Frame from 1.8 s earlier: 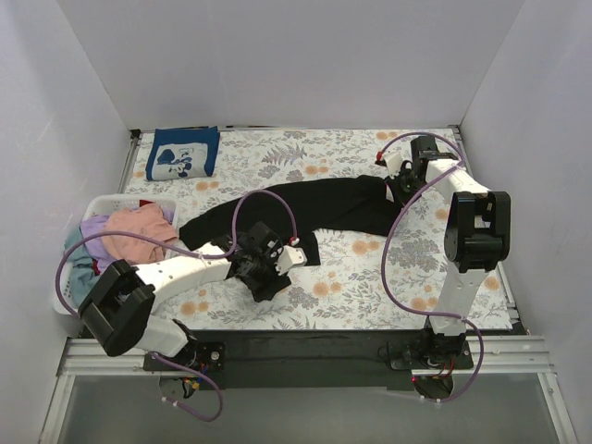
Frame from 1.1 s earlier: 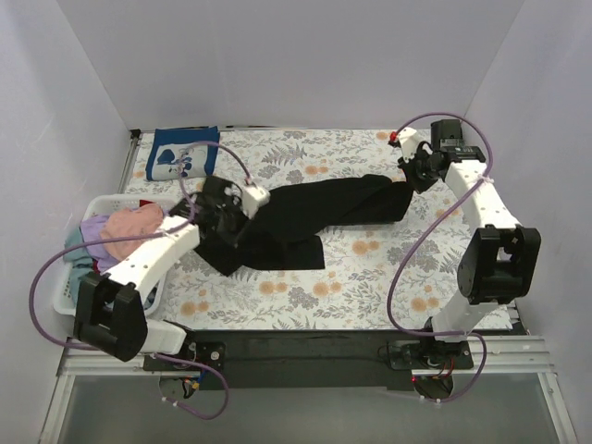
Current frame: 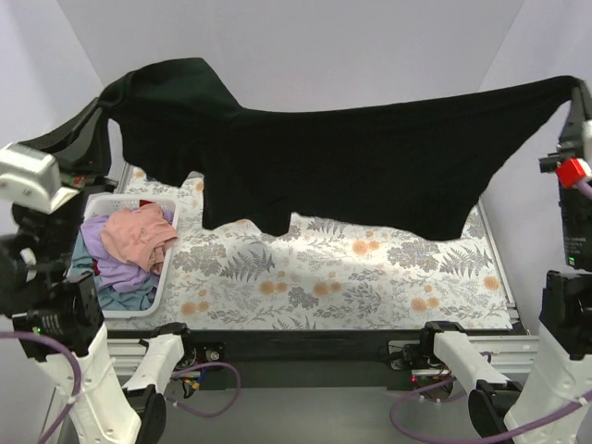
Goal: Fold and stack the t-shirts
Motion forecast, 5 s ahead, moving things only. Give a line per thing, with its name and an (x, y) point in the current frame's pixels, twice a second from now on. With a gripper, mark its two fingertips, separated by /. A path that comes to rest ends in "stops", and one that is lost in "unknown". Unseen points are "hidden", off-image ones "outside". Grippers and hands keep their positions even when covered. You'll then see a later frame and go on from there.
black t-shirt: (310, 159) (320, 215) (316, 262) (318, 258) stops
robot's left gripper: (99, 92)/(104, 94) (145, 104)/(149, 105) (219, 167)/(220, 167) (235, 159)/(236, 160) (225, 170)/(232, 172) (224, 211)/(228, 212) (208, 215)/(212, 216) (216, 163)/(230, 166) (230, 166)/(246, 164) (235, 172)/(249, 168) (251, 162)/(253, 161)
robot's right gripper: (579, 75)/(579, 75) (508, 98)/(508, 98) (428, 174)/(428, 174) (420, 166)/(420, 166) (421, 167)/(421, 167) (422, 167)/(422, 167) (420, 171)/(420, 171) stops

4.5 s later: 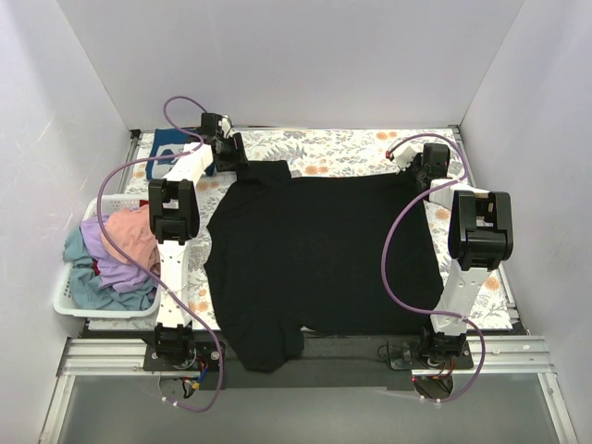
black t-shirt: (316, 258) (316, 257) (316, 257) (316, 264) (316, 275) stops
robot's left gripper: (236, 170)/(250, 166) (253, 158)/(254, 158) (246, 148)/(248, 149) (236, 190)/(237, 190) (230, 236)/(232, 237) (230, 239)/(231, 240) (231, 252)/(233, 255) (229, 252)/(233, 261) (239, 228)/(249, 232) (245, 236)/(252, 239) (260, 248)/(261, 250)
robot's right gripper: (418, 174)/(418, 174) (418, 171)/(418, 171) (419, 159)/(419, 159) (420, 188)/(420, 188) (416, 219)/(416, 219) (416, 216)/(416, 216) (418, 222)/(418, 222) (420, 230)/(424, 221) (417, 220)/(423, 208) (419, 238)/(427, 228) (434, 227)/(444, 220)

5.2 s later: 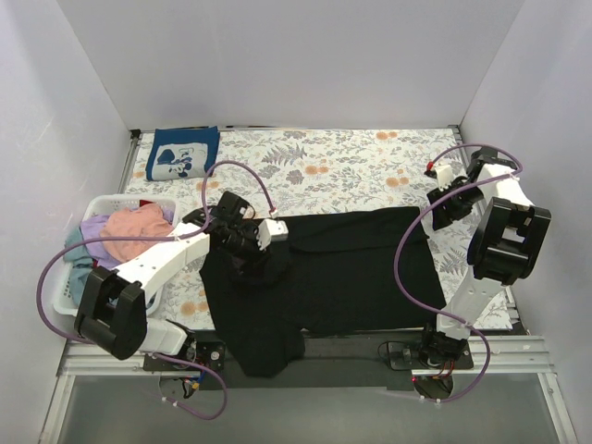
black t-shirt: (314, 278) (314, 278) (314, 278) (314, 278) (314, 278) (314, 278) (314, 278) (314, 278) (315, 268) (316, 257) (316, 249)
robot's left gripper: (260, 266)/(263, 276) (269, 231)/(276, 240) (234, 212)/(247, 215) (219, 220)/(234, 220) (218, 223)/(231, 221) (206, 218)/(219, 215) (213, 221)/(219, 219) (211, 225)/(219, 222) (209, 221)/(211, 220) (212, 215)/(213, 214) (213, 193)/(221, 190)
robot's right gripper: (433, 229)/(443, 222) (426, 228)/(435, 225) (417, 210)/(427, 209) (413, 211)/(421, 210) (414, 215)/(414, 215) (413, 212)/(413, 212) (414, 212)/(414, 212) (414, 209)/(414, 209) (418, 204)/(418, 204) (419, 200)/(419, 200) (420, 192)/(428, 192)

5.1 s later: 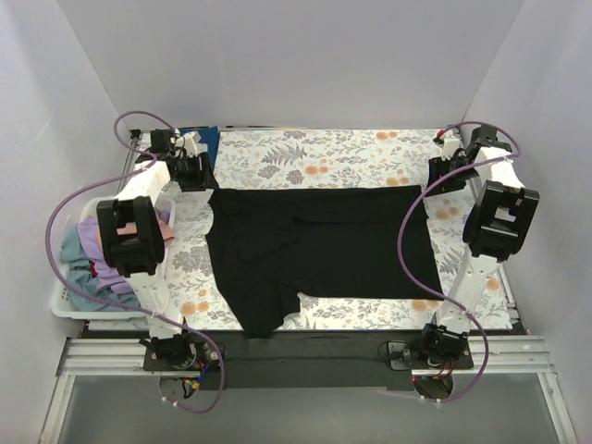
black t-shirt: (316, 248) (318, 248) (319, 247) (319, 247) (319, 247) (319, 247) (318, 246) (317, 246) (318, 244) (319, 239) (319, 226)
robot's left gripper: (206, 189)/(219, 187) (231, 259)/(239, 271) (233, 275)/(239, 287) (232, 279)/(238, 292) (234, 281)/(240, 295) (236, 281)/(242, 295) (235, 293)/(241, 310) (242, 301)/(245, 318) (240, 304)/(241, 306) (240, 255)/(241, 257) (237, 221)/(238, 223)
robot's right gripper: (425, 195)/(436, 193) (420, 266)/(427, 256) (421, 302)/(424, 291) (425, 293)/(428, 280) (423, 295)/(426, 280) (420, 295)/(422, 278) (429, 285)/(429, 285) (430, 283)/(430, 283) (429, 284)/(429, 284) (430, 259)/(430, 259) (425, 239)/(425, 239)

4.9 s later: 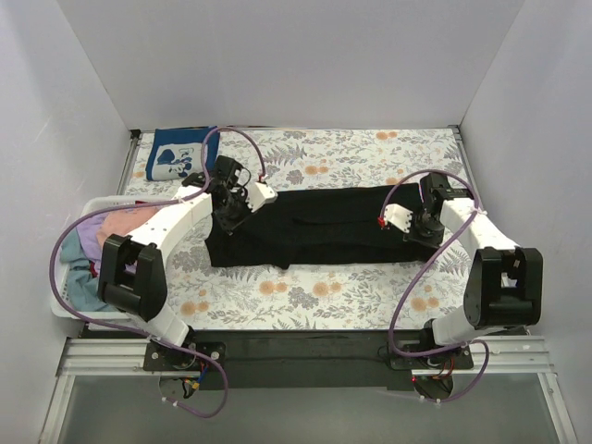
robot's left gripper: (238, 230)/(239, 231) (241, 214)/(242, 215) (239, 211)/(240, 212) (238, 212)/(239, 213) (238, 213)/(239, 215) (218, 205)/(225, 208) (221, 238)/(229, 239) (219, 260)/(225, 262) (224, 233)/(235, 235) (233, 239)/(246, 238) (236, 245)/(249, 243)
robot's right gripper: (427, 246)/(427, 246) (422, 230)/(422, 230) (421, 227)/(421, 227) (419, 222)/(419, 222) (418, 223)/(418, 223) (428, 207)/(433, 198) (418, 236)/(422, 232) (425, 252)/(429, 249) (407, 227)/(412, 222) (316, 242)/(327, 233) (295, 249)/(307, 246)

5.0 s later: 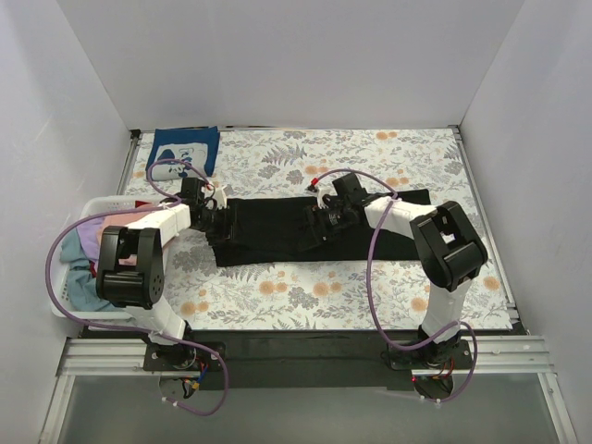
black t-shirt: (329, 228) (329, 228) (329, 228) (329, 228) (329, 228) (328, 226) (328, 224) (327, 224) (330, 218) (329, 205) (329, 205)
robot's left gripper: (235, 245)/(248, 243) (237, 245)/(249, 243) (244, 241)/(246, 241) (248, 227)/(250, 226) (248, 232)/(250, 232) (249, 228)/(251, 228) (232, 213)/(242, 212) (251, 213)/(256, 213) (257, 212)/(261, 211) (257, 171)/(265, 171) (268, 182)/(276, 183)
robot's right gripper: (297, 249)/(309, 245) (291, 253)/(299, 252) (293, 246)/(293, 246) (301, 227)/(301, 227) (303, 233)/(303, 233) (303, 227)/(303, 227) (312, 225)/(317, 223) (292, 219)/(293, 218) (296, 222)/(297, 221) (363, 194)/(369, 190) (384, 239)/(386, 237)

